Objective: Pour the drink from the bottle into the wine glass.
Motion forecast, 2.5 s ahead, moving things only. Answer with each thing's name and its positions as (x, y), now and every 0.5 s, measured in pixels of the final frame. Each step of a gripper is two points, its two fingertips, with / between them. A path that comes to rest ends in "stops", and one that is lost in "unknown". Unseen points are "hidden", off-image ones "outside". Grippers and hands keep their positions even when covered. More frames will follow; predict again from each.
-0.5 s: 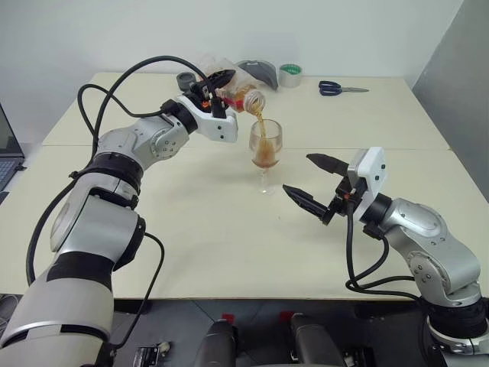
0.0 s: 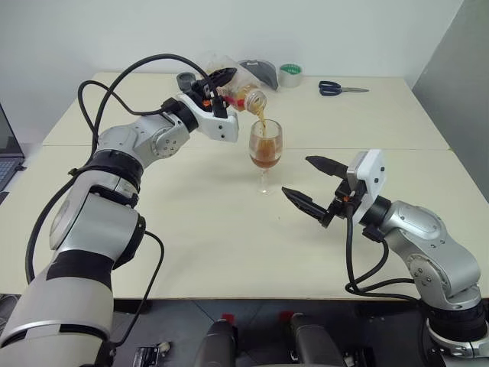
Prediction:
clear plastic bottle with red label: (233, 83) (233, 83) (234, 83) (241, 92) (175, 140) (161, 154)
left gripper: (236, 70)/(228, 99) (237, 70)/(229, 98) (238, 70)/(230, 98) (231, 82)/(238, 104) (157, 136)/(185, 140) (143, 151)/(172, 153)
right gripper: (306, 158)/(282, 187) (304, 159)/(281, 188) (303, 159)/(280, 189) (302, 152)/(277, 181) (280, 167)/(260, 200) (264, 174)/(245, 208)

